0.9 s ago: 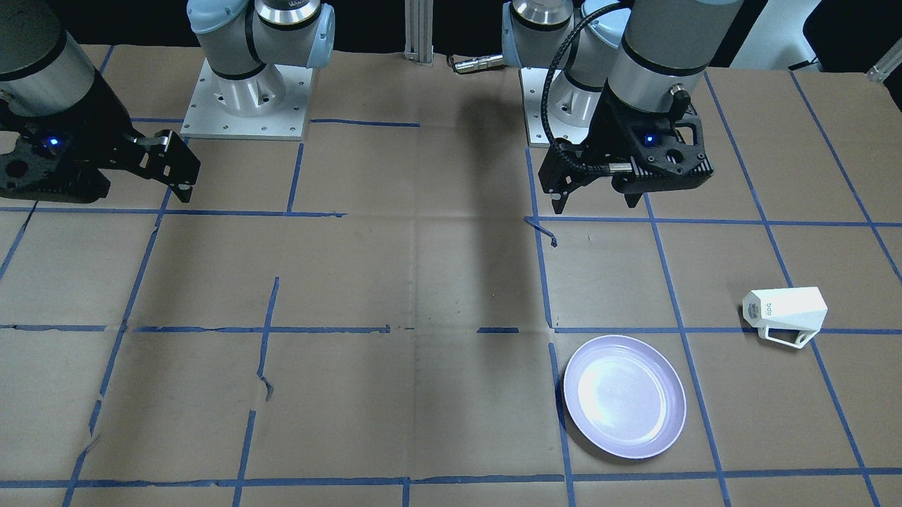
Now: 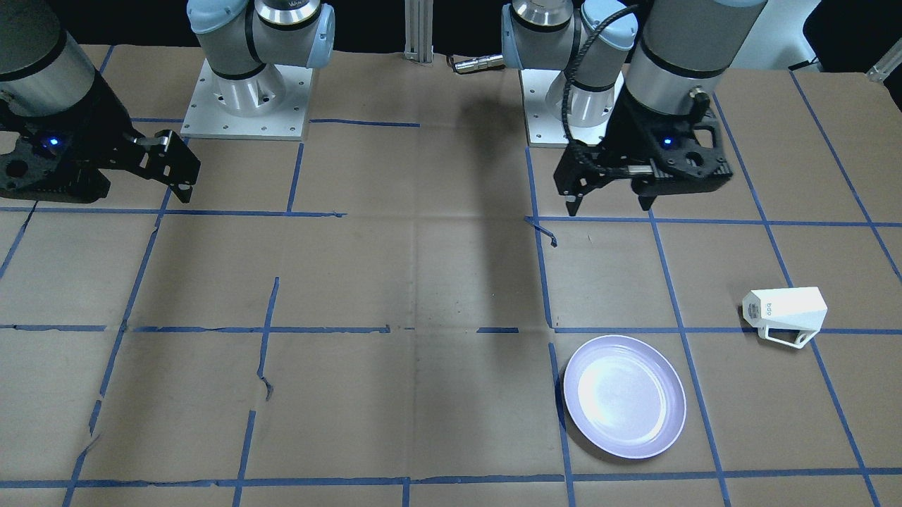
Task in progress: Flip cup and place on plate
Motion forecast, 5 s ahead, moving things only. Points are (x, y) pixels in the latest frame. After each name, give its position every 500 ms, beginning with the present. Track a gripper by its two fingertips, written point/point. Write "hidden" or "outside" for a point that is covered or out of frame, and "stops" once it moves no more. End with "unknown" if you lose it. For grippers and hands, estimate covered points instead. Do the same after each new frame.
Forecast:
white faceted cup: (784, 313) (784, 313) (784, 313) (784, 313) (784, 313) (784, 313) (784, 313) (791, 308) (812, 292) (837, 271) (845, 264)
robot's left gripper: (678, 216)/(612, 220) (847, 222)/(785, 219) outside outside (872, 281)/(866, 262) (815, 301)/(823, 280) (793, 306)/(804, 283) (792, 307)/(800, 291) (804, 295)/(805, 293) (845, 255)/(846, 253) (867, 231)/(868, 229)

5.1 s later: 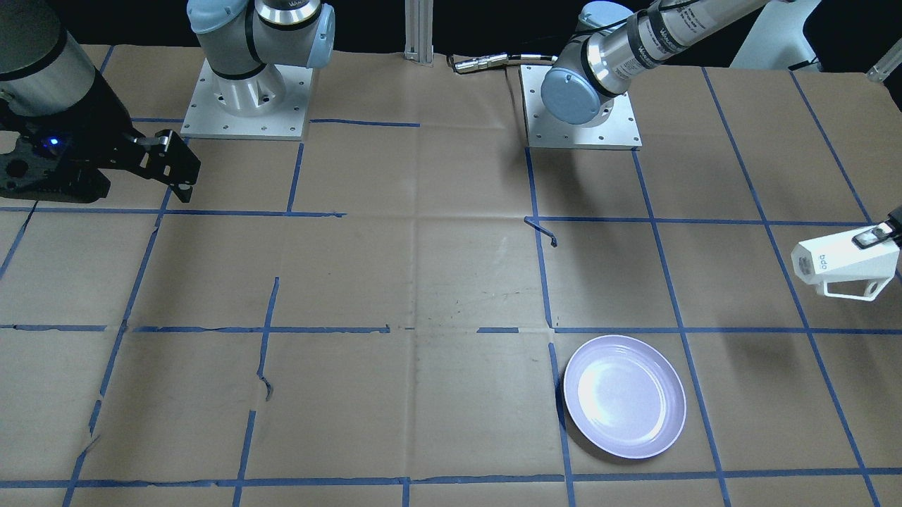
white faceted cup: (846, 263) (794, 301) (743, 340) (684, 363) (663, 372) (650, 379) (636, 386) stops
robot's left gripper: (862, 238)/(863, 235) (805, 286)/(801, 285) (721, 325)/(714, 325) (659, 350)/(653, 350) (622, 367)/(617, 368) (616, 378)/(611, 378) (625, 375)/(599, 377) (659, 339)/(599, 342) (663, 244)/(598, 245) (633, 201)/(567, 201) (620, 199)/(555, 197)

